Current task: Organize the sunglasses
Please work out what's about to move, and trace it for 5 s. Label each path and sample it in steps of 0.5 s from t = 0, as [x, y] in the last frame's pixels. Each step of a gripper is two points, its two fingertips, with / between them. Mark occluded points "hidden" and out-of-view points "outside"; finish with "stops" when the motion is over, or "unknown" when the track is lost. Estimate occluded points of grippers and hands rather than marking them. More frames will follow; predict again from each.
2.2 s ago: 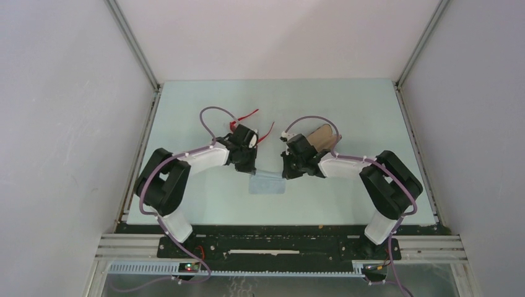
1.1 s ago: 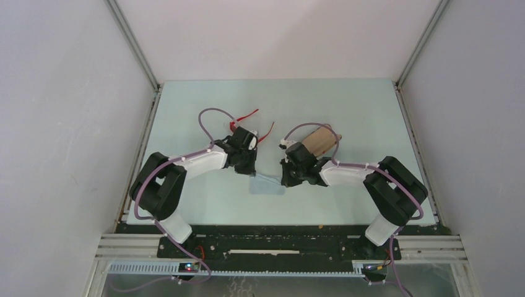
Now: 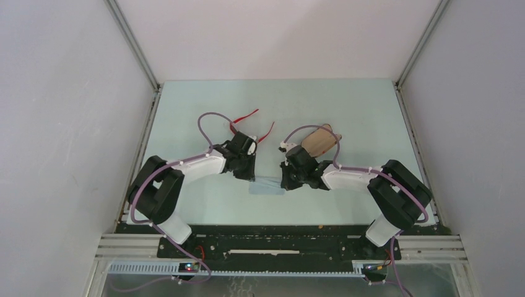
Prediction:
robot's right gripper: [282, 185]/[282, 185] [280, 192]/[281, 192] [282, 177]/[286, 176] [271, 176]/[275, 175] [267, 178]/[271, 177] [266, 181]/[269, 181] [263, 191]/[266, 189] [264, 188]/[267, 186] [271, 185]/[275, 184] [280, 196]/[284, 195] [272, 187]/[276, 186]

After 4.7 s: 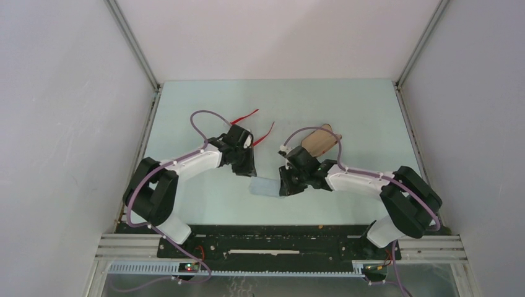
tan glasses case: [321, 140] [321, 140] [321, 140] [320, 141] [321, 142] [320, 143] [319, 145] [319, 152] [309, 159] stops
robot's right gripper: [280, 194]/[284, 193] [274, 188]/[278, 187] [295, 157]/[300, 157] [307, 151]/[314, 151] [300, 159]/[308, 159] [301, 154]/[314, 152] [307, 161]/[320, 158] [298, 169]/[311, 165] [280, 164]/[292, 162] [278, 155]/[290, 154] [285, 190]/[297, 190]

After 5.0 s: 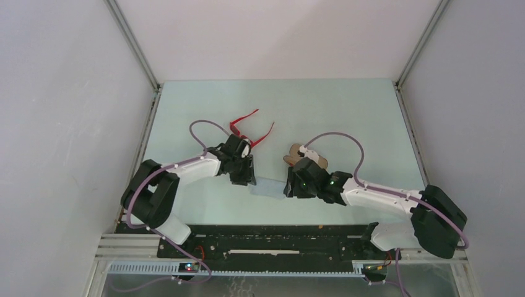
light blue cleaning cloth: [268, 187] [269, 188] [270, 188] [270, 188] [278, 180] [291, 167] [298, 163] [300, 165] [299, 168] stops
robot's left gripper: [248, 184]/[255, 183] [253, 184]/[259, 183] [258, 185]/[259, 185] [258, 185]/[258, 185] [260, 187]/[260, 187] [280, 159]/[280, 159] [293, 152]/[293, 152] [291, 158]/[291, 158] [287, 166]/[287, 166] stops
robot's right gripper: [285, 191]/[298, 191] [283, 187]/[294, 190] [283, 187]/[289, 189] [283, 188]/[283, 188] [285, 187]/[285, 187] [299, 173]/[299, 173] [311, 168]/[311, 168] [312, 172]/[312, 172] stops

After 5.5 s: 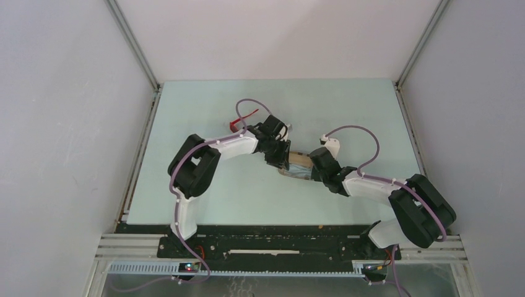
robot's right gripper: [317, 171]/[317, 171] [318, 171]/[318, 171] [318, 171]/[318, 171] [317, 171]/[317, 171] [317, 171]/[317, 171] [317, 172]/[317, 172] [317, 172]/[317, 172] [318, 172]/[318, 172] [319, 169]/[323, 170] [313, 170]/[315, 170] [298, 158]/[300, 158]

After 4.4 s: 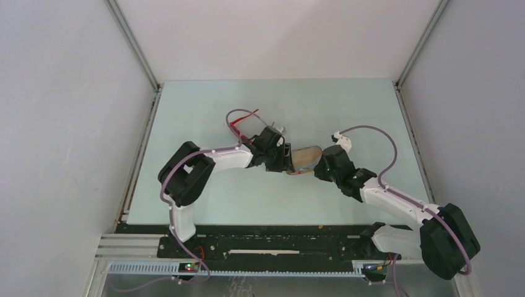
robot's left gripper: [283, 171]/[294, 170] [275, 172]/[289, 173] [272, 172]/[286, 174] [275, 167]/[289, 170] [280, 164]/[291, 168] [286, 164]/[290, 166] stops
robot's right gripper: [316, 169]/[318, 169] [302, 161]/[304, 161] [300, 166]/[302, 167] [304, 177]/[305, 177] [302, 176]/[304, 176] [302, 175]/[304, 175] [300, 174]/[303, 174] [300, 173]/[303, 173] [301, 171]/[305, 171] [299, 175]/[304, 175] [295, 177]/[300, 177]

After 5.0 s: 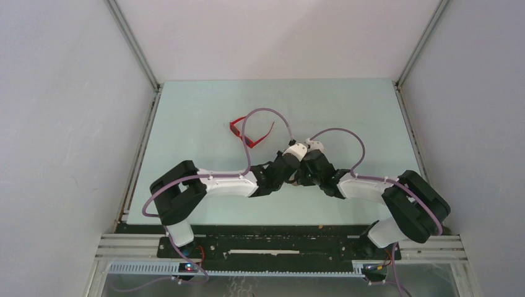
robot's right gripper: [295, 177]/[300, 177] [297, 176]/[297, 176] [295, 178]/[295, 178] [294, 180]/[294, 180] [295, 178]/[298, 178] [313, 163]/[316, 164] [319, 170]/[321, 171] [318, 168]/[319, 168] [316, 166]/[318, 166] [313, 167]/[314, 167] [311, 164]/[313, 165]

